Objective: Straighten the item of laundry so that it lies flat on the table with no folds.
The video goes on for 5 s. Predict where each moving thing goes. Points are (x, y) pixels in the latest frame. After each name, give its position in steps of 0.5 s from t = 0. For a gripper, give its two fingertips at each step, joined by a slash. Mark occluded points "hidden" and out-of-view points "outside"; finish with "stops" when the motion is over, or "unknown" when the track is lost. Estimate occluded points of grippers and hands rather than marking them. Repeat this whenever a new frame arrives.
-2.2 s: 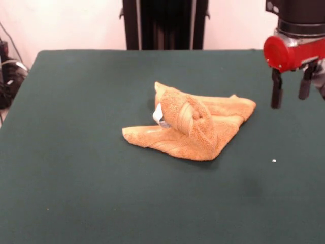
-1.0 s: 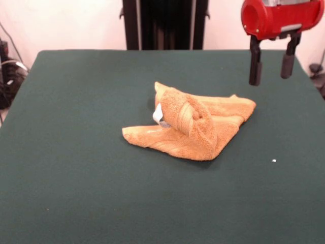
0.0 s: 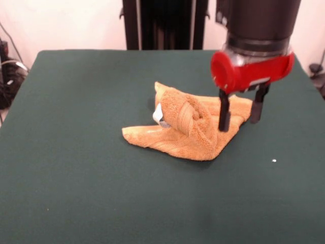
red gripper with black fingers: (223, 131)/(254, 123) (211, 154)/(239, 142) (209, 169)/(234, 154) (204, 162)/(228, 146) (200, 141)/(227, 127) (194, 118)/(225, 106) (172, 114)/(205, 103) (133, 91)/(173, 82) (83, 63)/(129, 58) (39, 38)/(91, 36) (46, 32)/(96, 29)

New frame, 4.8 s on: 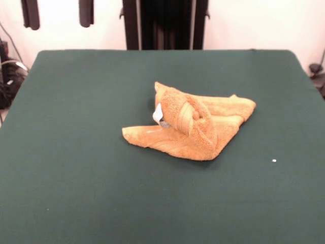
red gripper with black fingers: (33, 28)/(86, 26) (66, 38)/(112, 32) (103, 53)/(141, 47) (137, 62)/(169, 53) (162, 78)/(190, 69) (177, 102)/(202, 92) (188, 125)/(210, 112) (192, 138)/(212, 126) (194, 145)/(209, 136) (198, 145)/(207, 141) (197, 137)/(206, 133)

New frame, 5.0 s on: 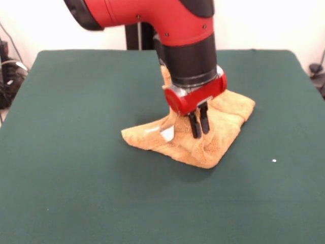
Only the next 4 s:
orange towel: (194, 124) (174, 125) (156, 124) (149, 108) (155, 94) (165, 91) (170, 113) (170, 135) (173, 148)
red gripper with black fingers: (197, 137)/(206, 133) (182, 114)/(192, 109) (170, 88)/(182, 85) (164, 52)/(178, 49) (172, 28)/(187, 26) (181, 27)/(196, 25) (183, 65)/(196, 61) (172, 96)/(184, 92) (162, 116)/(173, 112)

